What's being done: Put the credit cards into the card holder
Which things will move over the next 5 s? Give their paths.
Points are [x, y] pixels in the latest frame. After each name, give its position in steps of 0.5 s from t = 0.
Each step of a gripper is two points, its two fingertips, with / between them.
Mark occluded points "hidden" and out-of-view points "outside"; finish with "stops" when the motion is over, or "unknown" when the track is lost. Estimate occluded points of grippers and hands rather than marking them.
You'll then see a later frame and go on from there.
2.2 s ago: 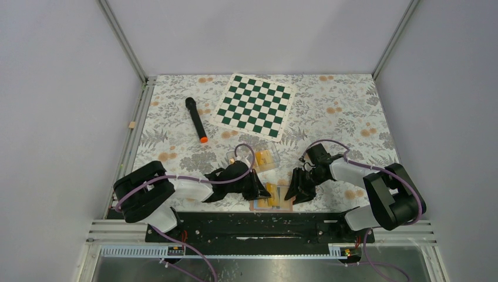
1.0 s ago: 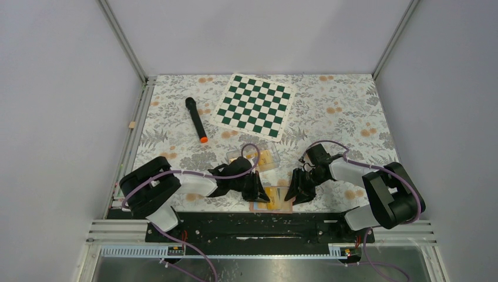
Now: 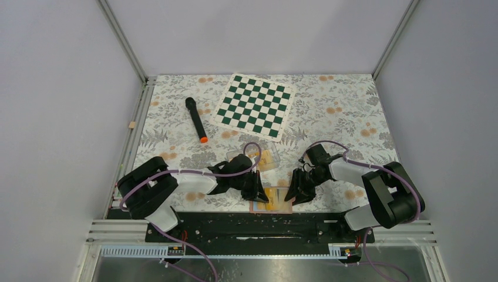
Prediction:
robot's left gripper: [268, 201]/[268, 201] [268, 200]/[268, 200] [267, 202]/[267, 202] [267, 202]/[268, 202] [269, 202]/[269, 202] [273, 203]/[273, 203] [273, 205]/[282, 203] [274, 205]/[286, 203] [255, 193]/[277, 196] [234, 208]/[252, 203] [249, 202]/[259, 197]
robot's right gripper: [285, 200]/[292, 203] [286, 200]/[292, 203] [286, 200]/[292, 203] [286, 200]/[291, 203] [286, 200]/[292, 203] [286, 201]/[292, 203] [286, 201]/[291, 204] [286, 201]/[291, 204] [288, 200]/[294, 202] [293, 195]/[300, 196] [297, 197]/[297, 197]

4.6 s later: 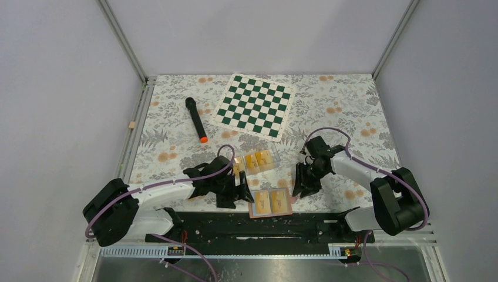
robot's left gripper: [236, 207]/[253, 201] [250, 201]/[259, 197] [260, 193]/[266, 190] [283, 196]/[289, 193] [286, 198]/[293, 195] [259, 189]/[272, 187] [247, 209]/[259, 203] [277, 201]/[288, 198] [281, 206]/[286, 205] [280, 206]/[280, 206] [279, 204]/[279, 204]
robot's right gripper: [293, 195]/[300, 196] [297, 197]/[297, 197] [296, 197]/[296, 197] [295, 198]/[295, 198] [295, 198]/[296, 198] [296, 199]/[296, 199] [295, 199]/[295, 199] [295, 200]/[295, 200] [292, 197]/[292, 197] [285, 197]/[287, 198] [280, 199]/[285, 200]

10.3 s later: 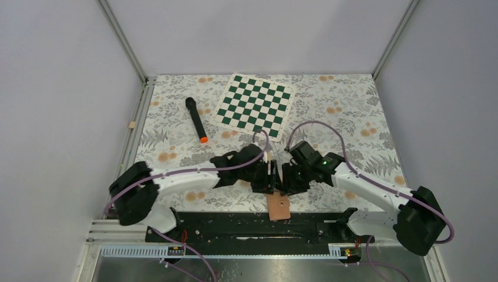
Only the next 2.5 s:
robot's left gripper: [274, 192]/[285, 190] [233, 152]/[240, 143] [197, 145]/[211, 134] [169, 143]/[192, 137] [170, 139]/[192, 135] [170, 134]/[192, 132]
robot's right gripper: [280, 195]/[286, 194] [278, 161]/[292, 168] [295, 148]/[314, 152] [322, 158]/[344, 160] [330, 140]/[350, 144] [329, 135]/[350, 139]

